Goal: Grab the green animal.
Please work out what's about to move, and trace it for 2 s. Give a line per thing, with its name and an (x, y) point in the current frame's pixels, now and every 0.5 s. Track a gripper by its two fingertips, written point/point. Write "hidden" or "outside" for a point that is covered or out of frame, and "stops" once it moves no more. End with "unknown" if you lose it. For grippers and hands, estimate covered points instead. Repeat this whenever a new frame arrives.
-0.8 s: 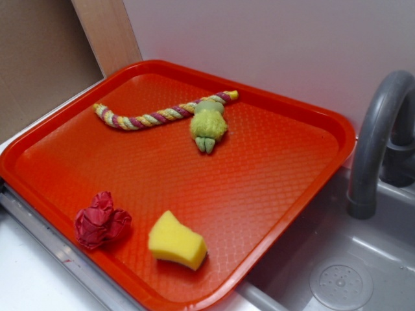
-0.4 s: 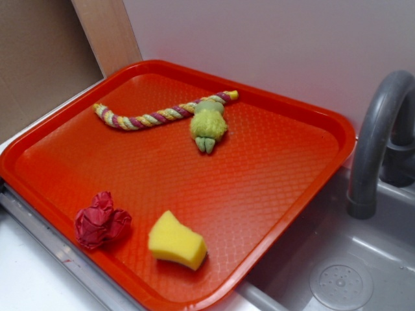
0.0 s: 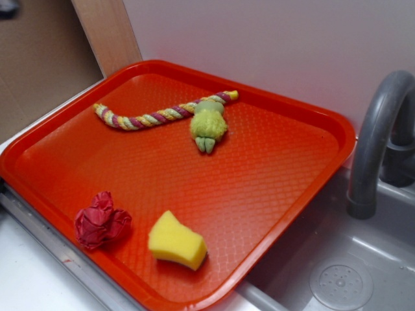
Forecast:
robot's right gripper: outside/(7, 22) (90, 45)/(134, 37) (138, 82)/(187, 65) (175, 119)/(219, 108) (194, 130)/(238, 128)

